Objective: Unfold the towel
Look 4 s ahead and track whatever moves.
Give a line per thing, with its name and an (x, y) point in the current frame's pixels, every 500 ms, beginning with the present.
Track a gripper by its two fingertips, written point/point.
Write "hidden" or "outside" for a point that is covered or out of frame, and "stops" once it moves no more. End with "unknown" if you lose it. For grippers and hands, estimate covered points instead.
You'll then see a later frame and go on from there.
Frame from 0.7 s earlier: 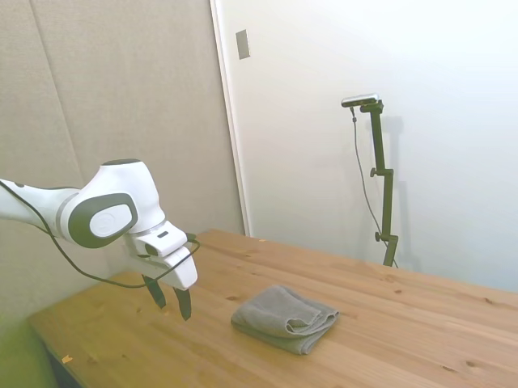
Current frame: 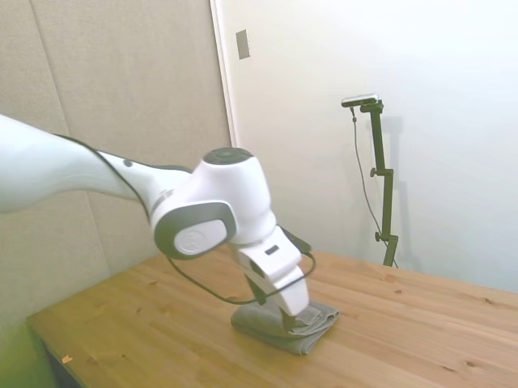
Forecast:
gray towel: (284, 318) (284, 318) (284, 318) (284, 318) (281, 314) (274, 311) (267, 309) stops
robot gripper: (262, 305)/(289, 331) (268, 309)/(292, 331) (274, 314)/(294, 331) (282, 318)/(289, 325) (266, 289)/(270, 292) (238, 272)/(243, 272) (210, 264)/(219, 262) (208, 275)/(225, 275) (205, 281)/(232, 288)

